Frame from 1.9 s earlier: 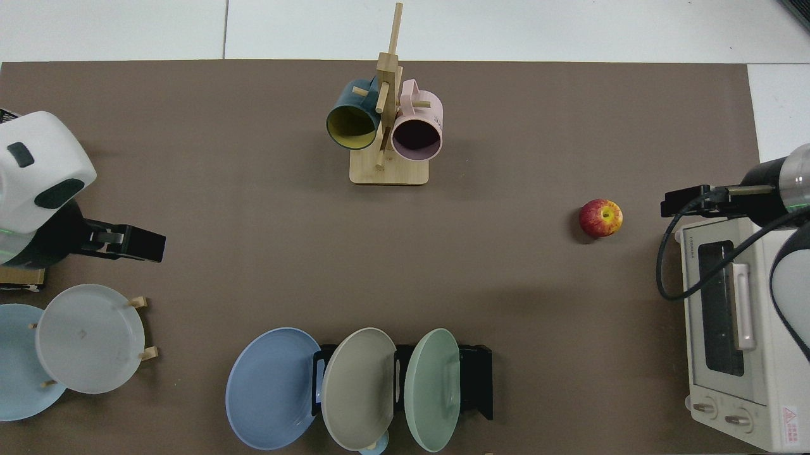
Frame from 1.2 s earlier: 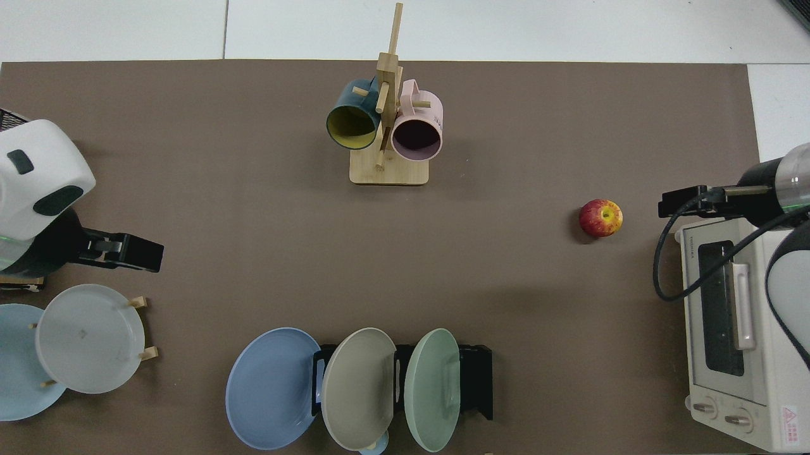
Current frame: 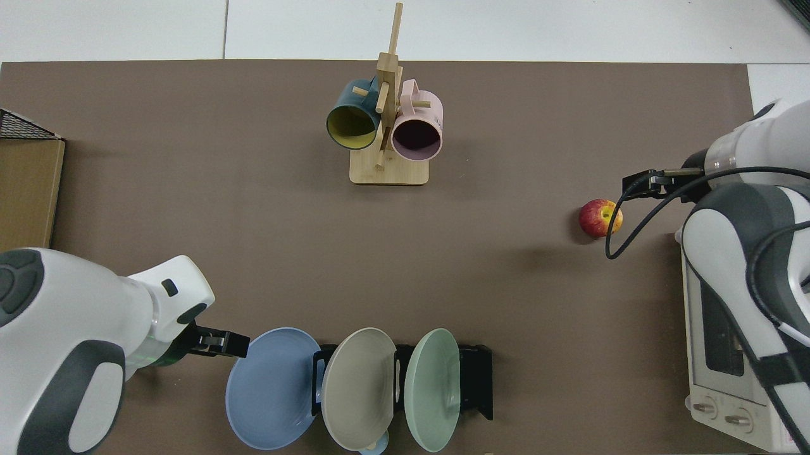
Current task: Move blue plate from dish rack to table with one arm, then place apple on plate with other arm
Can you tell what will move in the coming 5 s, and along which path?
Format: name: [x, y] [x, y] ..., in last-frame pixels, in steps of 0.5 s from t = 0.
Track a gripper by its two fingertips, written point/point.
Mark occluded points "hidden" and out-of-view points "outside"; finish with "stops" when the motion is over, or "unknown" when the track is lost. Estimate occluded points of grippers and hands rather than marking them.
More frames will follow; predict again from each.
blue plate: [275, 388] [275, 388] [277, 389] [271, 390] [258, 377] [236, 334] [260, 286] [291, 250] [327, 245] [362, 251] [383, 254]
red apple: [601, 217] [601, 217] [601, 217] [601, 217] [601, 217] [600, 213] [599, 212] hidden hidden [614, 206] [607, 206]
robot's left gripper: [238, 347]/[183, 341] [262, 384]/[217, 379] [260, 394]/[239, 391] [249, 395]/[241, 395] [232, 387]/[224, 386] [207, 348]/[198, 348] [229, 293]/[222, 294] [266, 261]/[262, 262] [308, 261]/[304, 262] [341, 266]/[336, 267] [355, 265]/[336, 269]
robot's right gripper: [682, 198]/[628, 196] [659, 187]/[608, 186] [639, 189]/[591, 188] [630, 206]/[584, 205] [620, 213]/[577, 212] [617, 218]/[574, 217] [613, 220]/[575, 219] [611, 219]/[576, 218] [620, 208]/[583, 209] [629, 202]/[589, 203] [622, 204]/[583, 206]

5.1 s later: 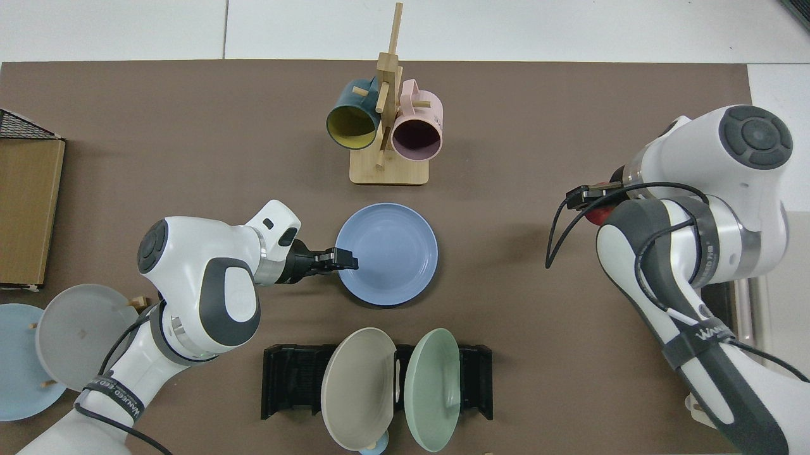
red apple: [605, 206] [584, 211] [535, 224] [481, 243] hidden hidden hidden [382, 267] stops
robot's left gripper: [357, 264]/[332, 269] [327, 263]/[296, 267] [230, 261]/[176, 257] [181, 251]/[112, 244] [174, 249]/[104, 243] [168, 246]/[98, 241] stops
robot's right gripper: [618, 205]/[578, 207] [600, 208]/[560, 209] [553, 220]/[513, 218] [499, 240]/[459, 237] [449, 253]/[410, 246] [414, 252]/[377, 245] [407, 264]/[373, 256] [405, 271]/[371, 261] [407, 267]/[364, 254] [432, 243]/[383, 227] [527, 222]/[473, 216]

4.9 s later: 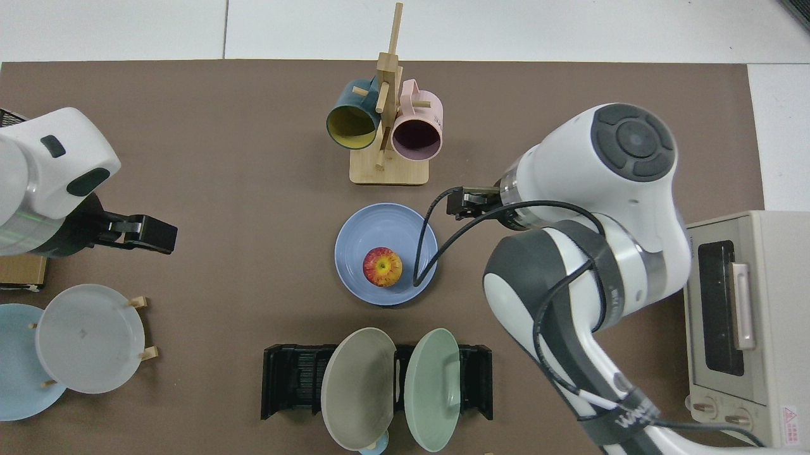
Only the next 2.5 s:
robot's right gripper: [512, 223]/[459, 215] [626, 220]/[571, 225] [696, 221]/[637, 227] [724, 216]/[663, 221] [740, 213]/[677, 218] [737, 213]/[674, 217]

